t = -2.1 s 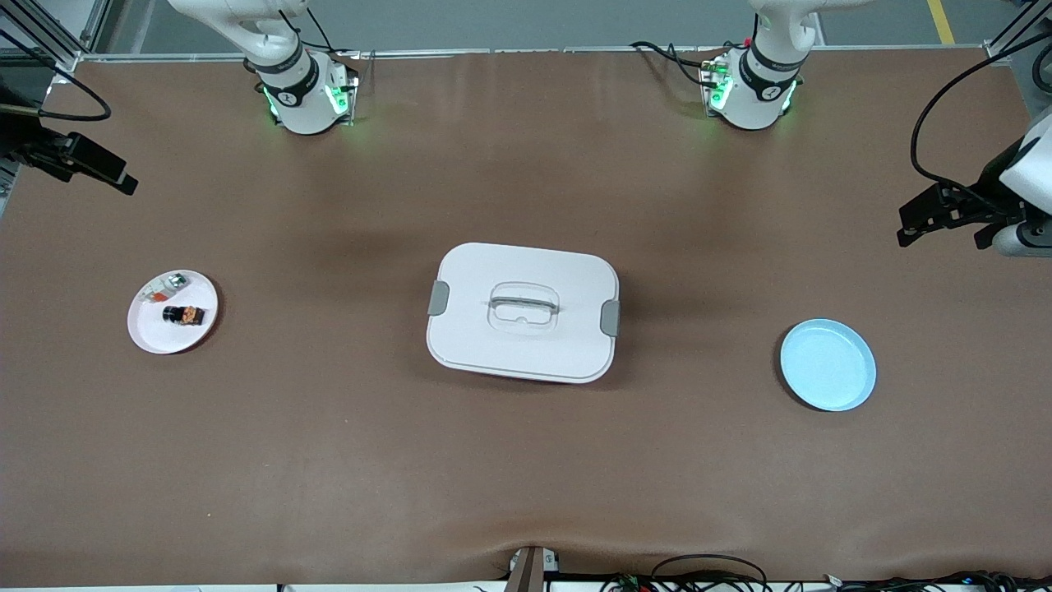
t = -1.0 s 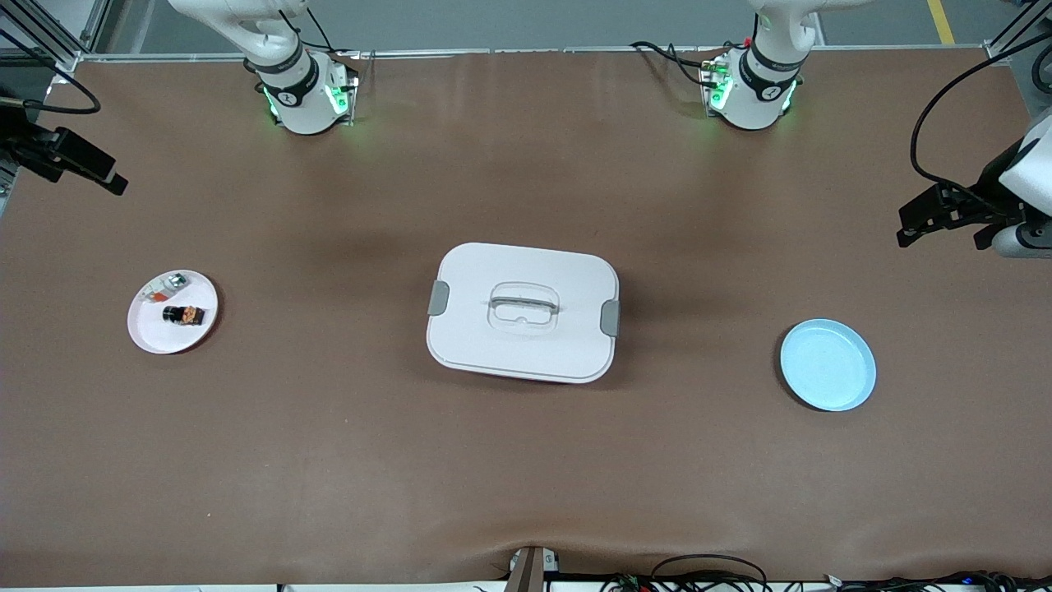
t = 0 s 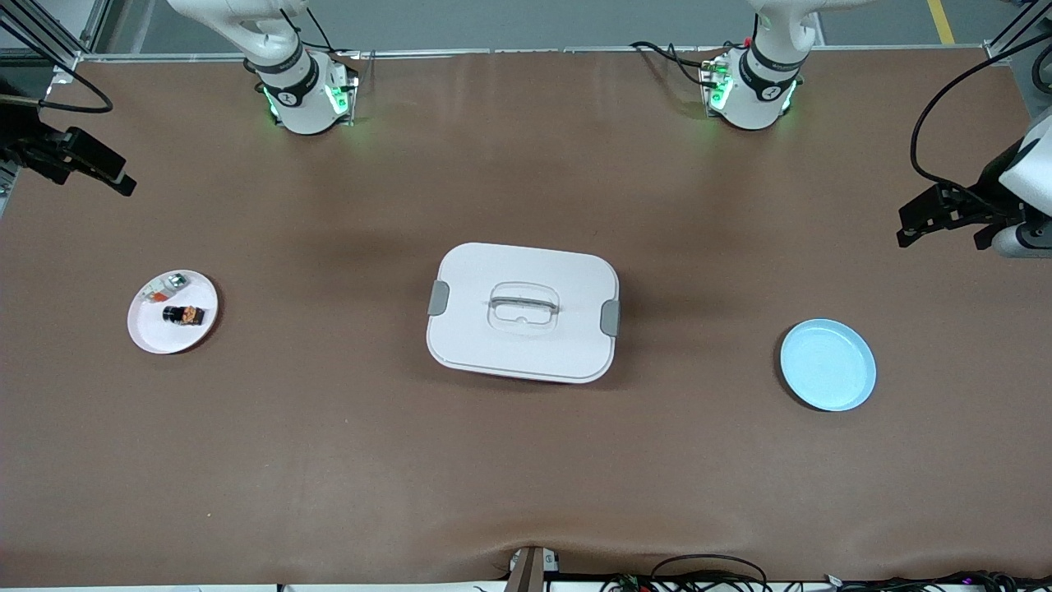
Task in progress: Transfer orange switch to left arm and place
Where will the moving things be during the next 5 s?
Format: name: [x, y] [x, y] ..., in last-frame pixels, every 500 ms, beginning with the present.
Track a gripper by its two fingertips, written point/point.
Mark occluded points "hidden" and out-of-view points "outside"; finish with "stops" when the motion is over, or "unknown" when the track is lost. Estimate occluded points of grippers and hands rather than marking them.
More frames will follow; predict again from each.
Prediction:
robot's right gripper: [69, 179]/[130, 189] [69, 184]/[129, 197] [66, 214]/[122, 229] [69, 229]/[124, 246] [55, 257]/[110, 270] [85, 284]/[134, 293] [107, 293]/[153, 300] [137, 308]/[180, 313] [155, 316]/[196, 320] stops

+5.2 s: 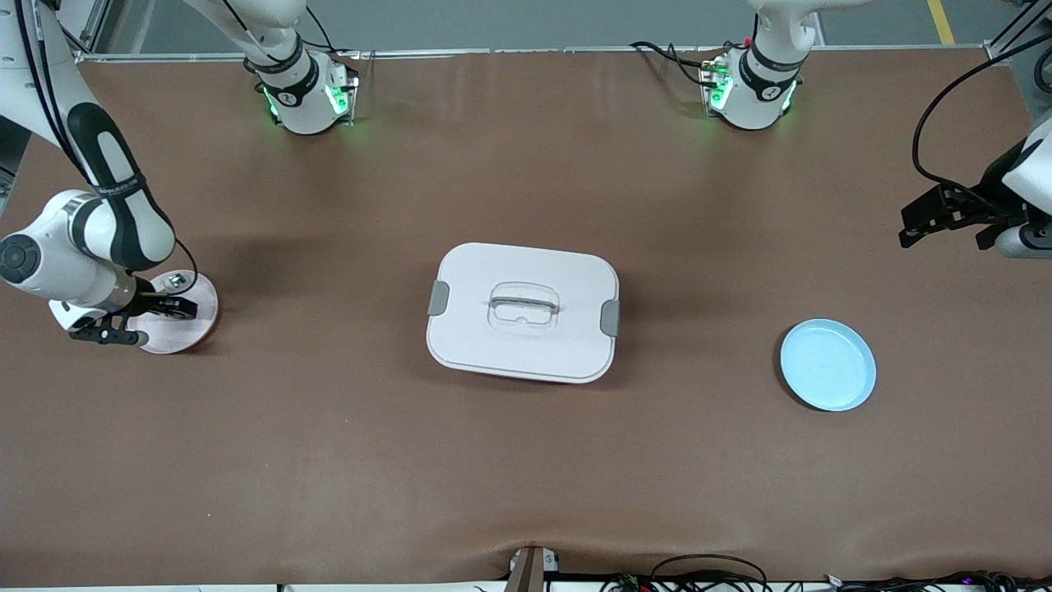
orange and black switch: [176, 307] [140, 307] [177, 314] [241, 303] [317, 298] [373, 304] [426, 307] [456, 310] [476, 311] [481, 315] [481, 320]
robot's left gripper: [904, 242]/[975, 244] [884, 235]/[949, 243] [800, 213]/[853, 231] [706, 242]/[748, 261] [605, 258]/[645, 277] [531, 278]/[570, 292] [489, 289]/[529, 302] [474, 291]/[515, 305] [471, 309]/[512, 323] stops
robot's right gripper: [158, 309]/[188, 312] [119, 306]/[152, 310] [154, 307]/[186, 319] [223, 286]/[251, 308] [302, 275]/[326, 305] [364, 280]/[381, 315] [420, 286]/[430, 326] [459, 292]/[467, 333] [475, 282]/[484, 324] [477, 286]/[485, 329] [476, 292]/[483, 336]

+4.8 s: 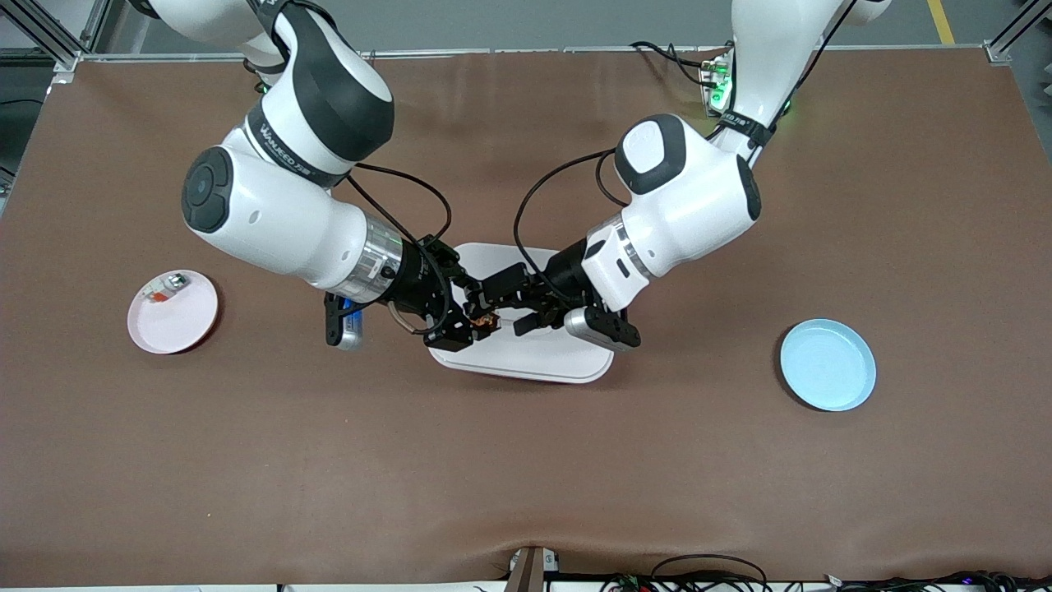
orange and black switch: [482, 319] [480, 321] [480, 322] [490, 322] [490, 324] [493, 329] [500, 330] [527, 324] [607, 303] [690, 281] [770, 262]
robot's left gripper: [471, 314]/[512, 329] [470, 313]/[512, 329] [470, 313]/[511, 329] [470, 318]/[494, 327] [472, 320]/[487, 326] [476, 326]/[492, 332] [483, 326]/[499, 333] [511, 318]/[527, 326] [564, 306]/[582, 314] [647, 275]/[669, 281] [754, 258]/[779, 261]
robot's right gripper: [478, 290]/[485, 333] [476, 293]/[483, 337] [478, 294]/[484, 338] [484, 292]/[491, 336] [485, 292]/[492, 338] [461, 290]/[473, 347] [362, 295]/[389, 343] [283, 286]/[327, 318] [199, 287]/[254, 300] [133, 285]/[192, 284] [120, 285]/[181, 282]

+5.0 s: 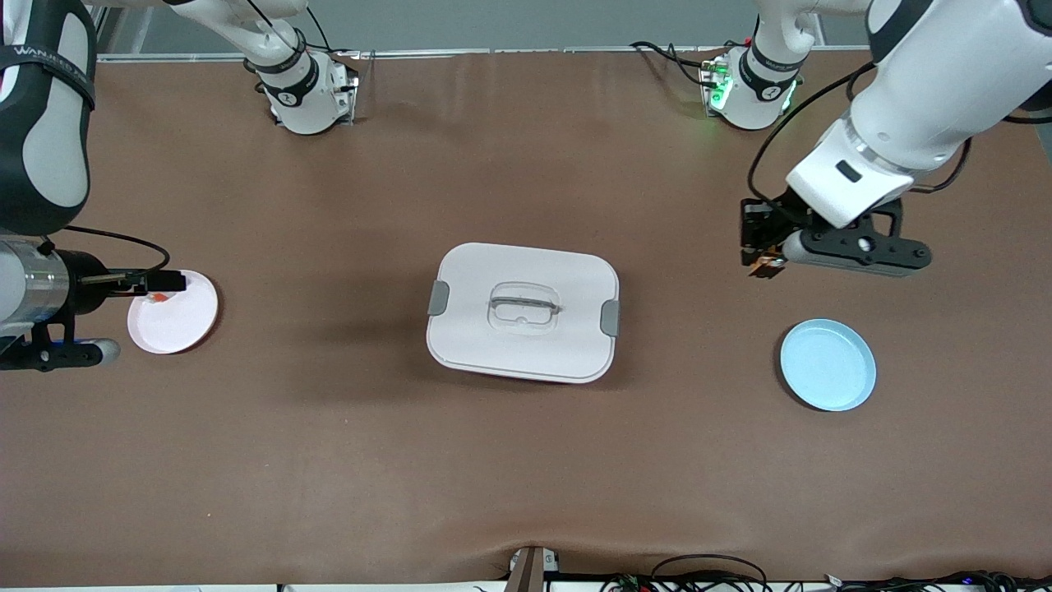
orange and black switch: [764, 263] [828, 251] [893, 256] [920, 263] [932, 266] [922, 285] [895, 306] [870, 327] [853, 344] [844, 351] [835, 354]
robot's left gripper: [747, 259]/[771, 263] [809, 246]/[835, 247] [878, 255]/[903, 253] [924, 271]/[945, 262] [932, 286]/[942, 267] [937, 303]/[940, 283] [903, 322]/[902, 304] [878, 340]/[877, 323] [859, 356]/[858, 340] [850, 364]/[849, 348] [839, 365]/[838, 349]
robot's right gripper: [120, 285]/[181, 282] [114, 281]/[176, 279] [114, 281]/[176, 278] [108, 282]/[170, 280] [97, 281]/[160, 280] [24, 240]/[94, 242] [28, 229]/[98, 228] [33, 220]/[102, 220] [40, 193]/[109, 192] [38, 181]/[106, 181] [42, 181]/[110, 181]

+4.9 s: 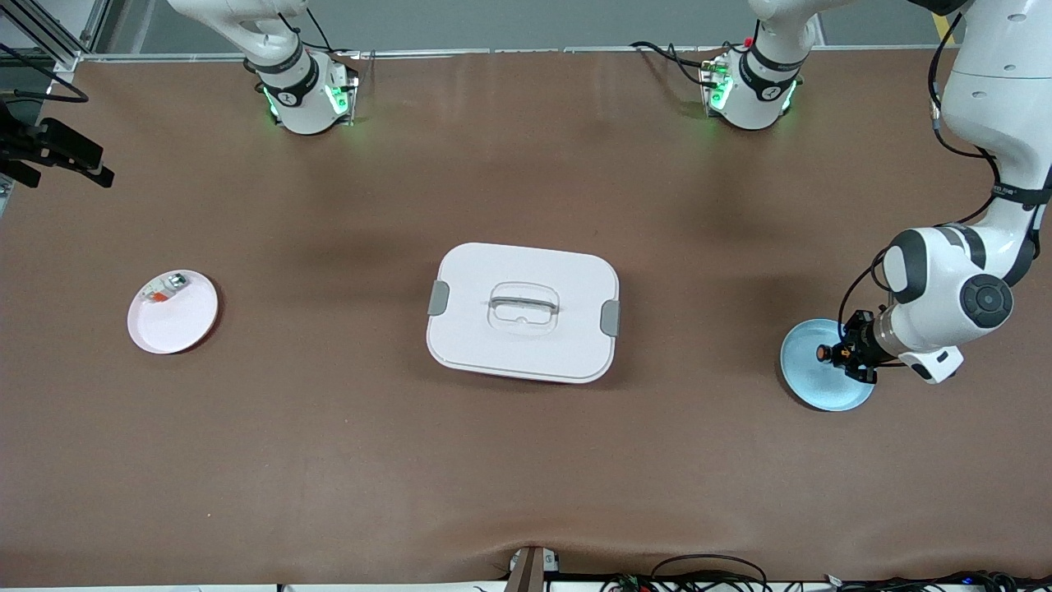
robot's left gripper: [840, 365]/[839, 350] [836, 364]/[836, 349] [838, 367]/[837, 349] [841, 382]/[840, 339] [845, 390]/[843, 346] [834, 388]/[846, 347] [814, 378]/[851, 357] [811, 369]/[856, 363] [848, 343]/[900, 337] [872, 317]/[929, 311] [898, 282]/[960, 276]

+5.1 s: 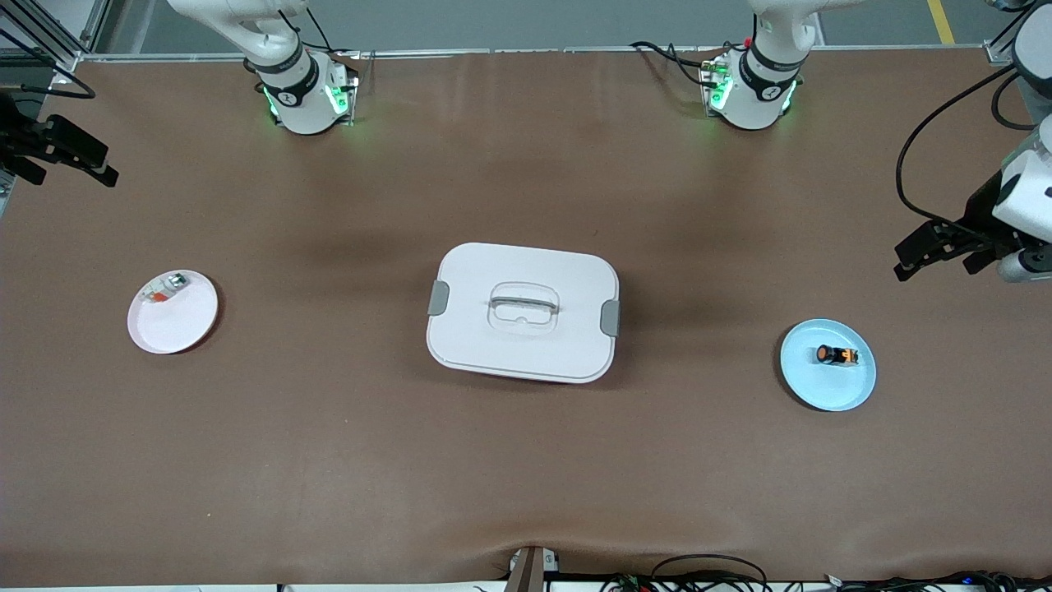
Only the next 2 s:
robot's left gripper: [900, 277]/[964, 270] [918, 244]/[987, 239] [931, 242]/[1001, 236] stops

